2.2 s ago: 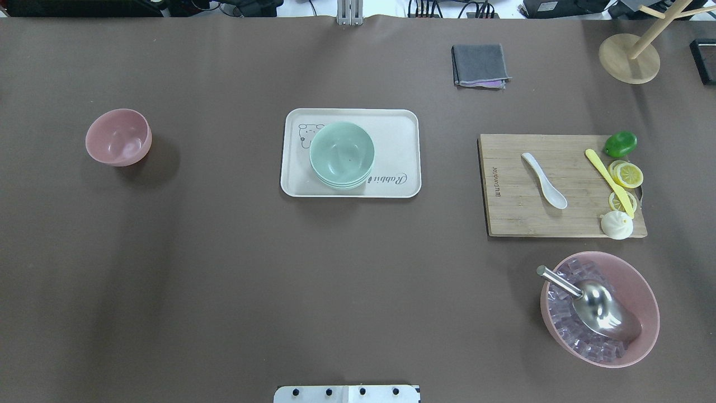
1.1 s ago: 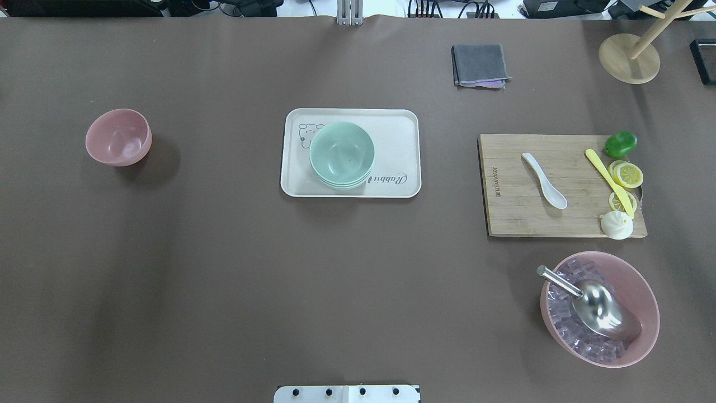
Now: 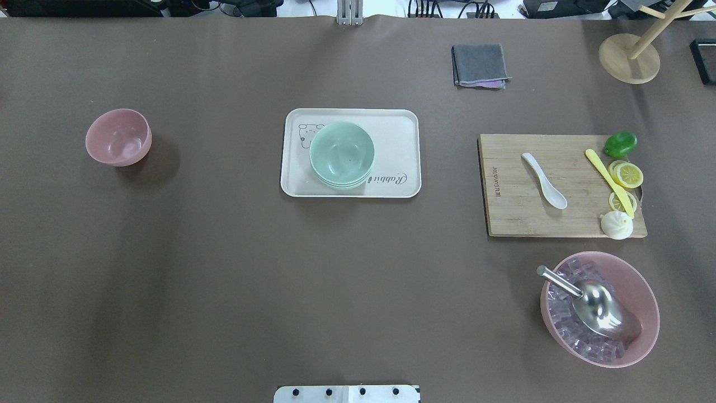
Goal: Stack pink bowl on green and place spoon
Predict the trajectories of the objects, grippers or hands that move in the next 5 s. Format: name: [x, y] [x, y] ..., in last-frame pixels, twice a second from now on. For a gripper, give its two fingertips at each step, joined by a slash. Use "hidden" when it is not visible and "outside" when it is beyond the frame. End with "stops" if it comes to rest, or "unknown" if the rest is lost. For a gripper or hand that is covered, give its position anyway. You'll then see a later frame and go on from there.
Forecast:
robot's left gripper: outside outside outside outside outside outside outside outside outside/[20, 113] [60, 136]/[96, 139] [86, 145]/[106, 147]

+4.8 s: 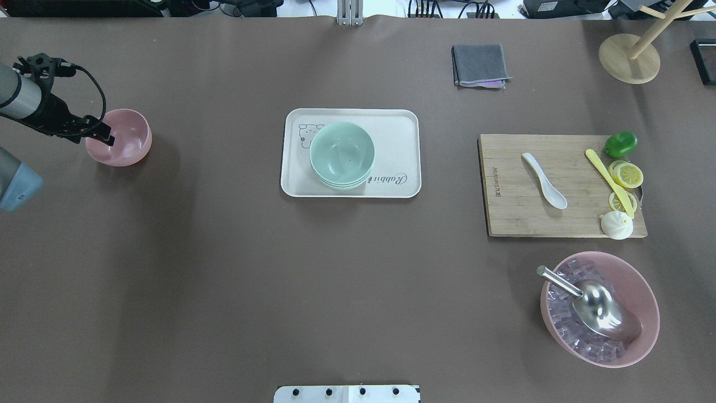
small pink bowl: [119, 138] [119, 133] [124, 107] [141, 76] [146, 71] [147, 71] [147, 71] [147, 71] [147, 70] [148, 69] [165, 69]
robot's left gripper: [74, 142]/[108, 145] [94, 146]/[103, 146] [95, 114]/[97, 114] [113, 87]/[115, 86] [117, 84]/[118, 84] stops
robot's right gripper: outside outside [688, 121]/outside [595, 134]/[635, 134] [527, 163]/[562, 155] [527, 177]/[560, 164] [525, 178]/[551, 167] [520, 170]/[544, 161] [524, 171]/[548, 162] [531, 170]/[543, 165] [537, 167]/[544, 165]

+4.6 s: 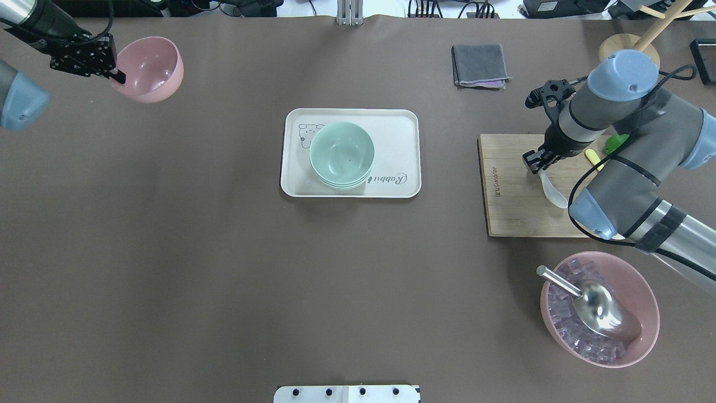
small pink bowl: [148, 69] [173, 68] [198, 68] [263, 78] [321, 91] [332, 107] [347, 130] [348, 140] [342, 148] stops
white soup spoon: [548, 185] [553, 169] [557, 154] [561, 137] [562, 127] [555, 128] [544, 130] [541, 131] [539, 131] [536, 129] [534, 128]
robot's left gripper: [118, 83]/[120, 83] [118, 83]/[120, 83] [143, 80]/[145, 79] [243, 96]/[245, 95] [307, 124]/[309, 123] [318, 142]/[319, 141] [317, 148]/[319, 147] [319, 159]/[321, 158] [313, 165]/[315, 164] [317, 168]/[319, 167] [308, 158]/[316, 154]
robot's right gripper: [535, 169]/[542, 167] [539, 163]/[545, 161] [540, 142]/[547, 140] [550, 117]/[557, 115] [545, 109]/[553, 107] [539, 109]/[547, 107] [532, 112]/[539, 111] [529, 113]/[536, 112] [527, 113]/[534, 113] [525, 113]/[532, 112] [520, 111]/[528, 110]

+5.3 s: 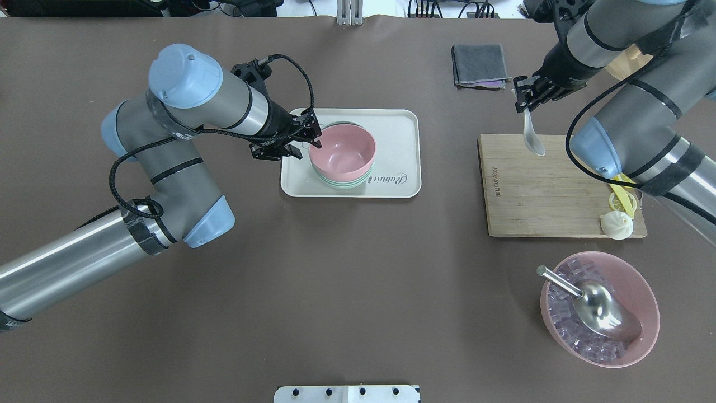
white soup spoon: [531, 127] [436, 133] [380, 136] [348, 138] stops
robot's left gripper: [287, 146]/[311, 131] [214, 106]/[247, 80] [180, 96]/[214, 70] [177, 96]/[210, 70] [170, 94]/[204, 69] [83, 67]/[121, 55] outside outside outside outside outside
robot's right gripper: [511, 105]/[519, 105] [440, 107]/[448, 108] [354, 113]/[362, 115] [350, 114]/[358, 116] [345, 96]/[380, 106] [437, 68]/[479, 70] [564, 82]/[611, 68] [682, 106]/outside outside outside outside

